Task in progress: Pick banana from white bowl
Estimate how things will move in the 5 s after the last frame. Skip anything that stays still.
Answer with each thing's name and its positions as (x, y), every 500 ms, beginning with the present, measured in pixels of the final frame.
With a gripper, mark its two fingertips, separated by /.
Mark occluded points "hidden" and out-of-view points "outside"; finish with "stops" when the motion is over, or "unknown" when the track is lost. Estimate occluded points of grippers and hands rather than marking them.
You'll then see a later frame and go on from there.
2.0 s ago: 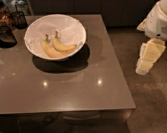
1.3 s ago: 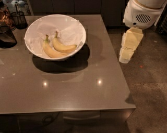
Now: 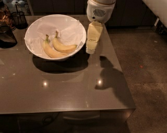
robot gripper: (90, 52)/(93, 18) (85, 50)/(89, 18) (71, 45)/(77, 17) (68, 44)/(74, 21) (64, 43)/(71, 24) (62, 43)/(68, 28) (61, 45)/(67, 34) (60, 46)/(66, 35) (59, 47)/(64, 37) (58, 48)/(63, 39) (57, 49)/(62, 40)

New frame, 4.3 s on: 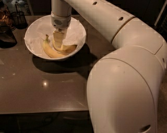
yellow banana: (63, 46) (63, 46) (63, 46) (63, 46) (62, 46) (61, 47) (59, 48) (62, 48) stops
robot gripper: (58, 47)/(63, 38) (57, 49)/(62, 40) (57, 50)/(62, 41) (58, 48)/(62, 42) (59, 49)/(62, 43) (59, 50)/(63, 44) (60, 51)/(64, 45) (60, 53)/(64, 45) (60, 52)/(64, 44) (60, 50)/(65, 42) (61, 48)/(66, 41)

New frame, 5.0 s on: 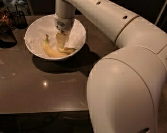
yellow banana: (64, 48) (64, 48) (63, 48) (63, 49) (63, 49) (62, 48) (62, 48) (62, 48) (61, 47) stops
robot gripper: (61, 48)/(66, 41) (60, 51)/(66, 44) (58, 51)/(65, 45) (59, 52)/(65, 46) (59, 52)/(65, 46) (59, 52)/(65, 47) (59, 52)/(65, 47) (59, 52)/(65, 47) (59, 52)/(65, 47) (59, 52)/(65, 47) (59, 52)/(64, 46)

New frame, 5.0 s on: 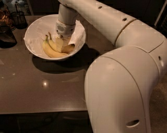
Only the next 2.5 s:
yellow banana: (60, 47) (60, 44) (59, 43) (58, 43) (56, 44) (55, 46)
robot gripper: (59, 52)/(64, 46) (60, 47)/(65, 42) (60, 45)/(64, 40) (59, 45)/(63, 40) (57, 47)/(62, 41) (56, 49)/(62, 42)

